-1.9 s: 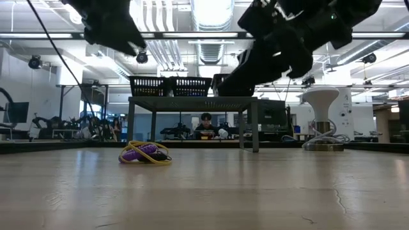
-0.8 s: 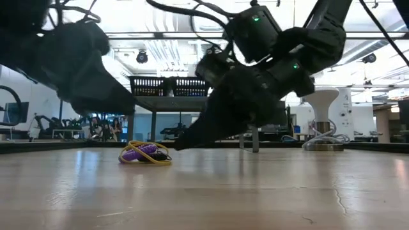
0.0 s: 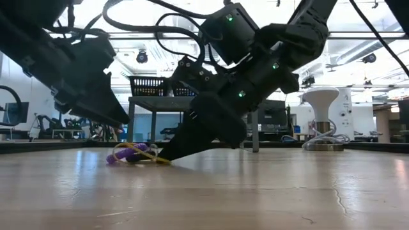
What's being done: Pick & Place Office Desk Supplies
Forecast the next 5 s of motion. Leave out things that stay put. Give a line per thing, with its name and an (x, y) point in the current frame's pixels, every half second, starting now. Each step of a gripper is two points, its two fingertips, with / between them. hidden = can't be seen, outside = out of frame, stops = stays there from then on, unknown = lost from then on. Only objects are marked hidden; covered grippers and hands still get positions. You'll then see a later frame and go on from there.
black coiled cable: (141, 157) (178, 94) hidden hidden hidden hidden hidden hidden hidden hidden hidden
purple coiled cable: (127, 153) (140, 156) (142, 157) (142, 157) (142, 157) (143, 157) (148, 156) (152, 156) (163, 155) (161, 153) (169, 70)
yellow looped cable: (140, 154) (149, 156) (151, 157) (151, 157) (151, 157) (151, 157) (155, 157) (158, 157) (162, 158) (160, 156) (170, 113)
robot's left gripper: (120, 124)/(129, 121) (117, 114)/(126, 108) (126, 100)/(135, 91) (124, 104)/(134, 95) (124, 105)/(133, 97) (121, 114)/(129, 106) (128, 137)/(130, 137) (131, 154)/(135, 157) (147, 159)/(154, 157) (151, 159)/(152, 159) (160, 56)/(160, 55)
robot's right gripper: (161, 161)/(161, 160) (189, 98)/(189, 98) (193, 31)/(193, 31) (192, 71)/(192, 71) (191, 38)/(193, 41) (247, 73)/(240, 75) (252, 74)/(246, 76) (252, 78)/(247, 80) stops

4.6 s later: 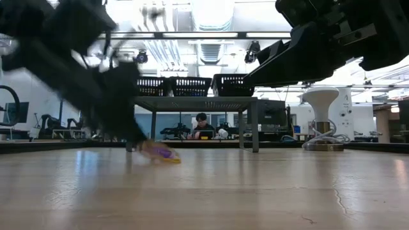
purple coiled cable: (160, 152) (171, 49) (177, 56) (181, 59) hidden hidden hidden hidden hidden hidden hidden
yellow looped cable: (159, 155) (173, 102) (186, 140) (194, 162) stops
robot's left gripper: (149, 150)/(150, 150) (167, 42)/(167, 42) (172, 37)/(173, 37) (181, 64)/(182, 64) (179, 69)/(188, 67) (201, 18)/(210, 8) (174, 42)/(178, 30) (172, 131)/(170, 130) (182, 136)/(190, 134) (192, 136)/(196, 140) (180, 150)/(180, 155)
robot's right gripper: (253, 80)/(249, 82) (254, 81)/(249, 83) (257, 89)/(252, 91) (257, 89)/(252, 90) (257, 89)/(252, 90) (257, 89)/(252, 90) (252, 79)/(248, 81) (248, 75)/(244, 77) (248, 76)/(245, 78) (249, 78)/(246, 80) (271, 95)/(267, 96)

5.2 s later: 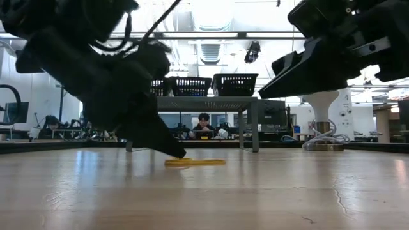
yellow looped cable: (194, 162) (198, 159) (181, 83) (161, 81) (148, 80) (147, 78) (146, 76) (142, 67) (133, 68) (112, 93) (88, 123)
robot's left gripper: (179, 153)/(183, 155) (183, 165)/(186, 169) (178, 80)/(178, 80) (164, 34)/(164, 34) (148, 79)/(149, 79) (147, 73)/(155, 72) (146, 68)/(153, 63) (138, 50)/(141, 42) (128, 50)/(127, 44) (118, 52)/(114, 46) (114, 70)/(111, 65)

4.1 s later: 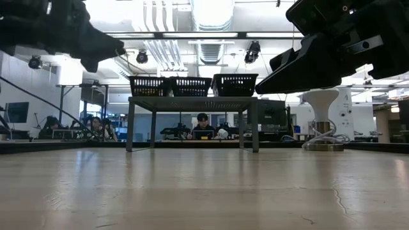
yellow looped cable: (131, 69) (107, 99) (83, 129) (59, 158) (69, 151) (98, 110) (137, 59) (146, 70) (148, 78) (145, 82) (148, 86)
robot's left gripper: (127, 51)/(125, 45) (116, 56)/(111, 50) (109, 81)/(106, 77) (64, 138)/(56, 135) (64, 164)/(57, 166) (114, 100)/(114, 100) (164, 17)/(164, 17) (168, 40)/(168, 40) (158, 69)/(159, 69) (140, 66)/(147, 64) (146, 50)/(150, 43)
robot's right gripper: (263, 90)/(259, 91) (263, 90)/(260, 91) (261, 90)/(258, 91) (260, 91)/(257, 91) (259, 98)/(256, 98) (259, 97)/(256, 97) (258, 96)/(255, 96) (258, 95)/(255, 96) (259, 96)/(256, 96) (274, 62)/(272, 64) (306, 11)/(305, 13)

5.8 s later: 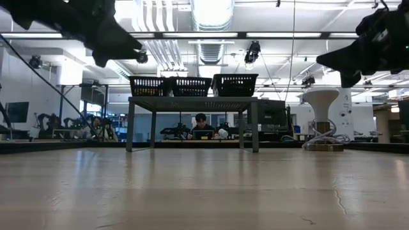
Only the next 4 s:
robot's left gripper: (142, 57)/(143, 48) (128, 85)/(127, 79) (112, 103)/(112, 94) (103, 57)/(92, 48) stops

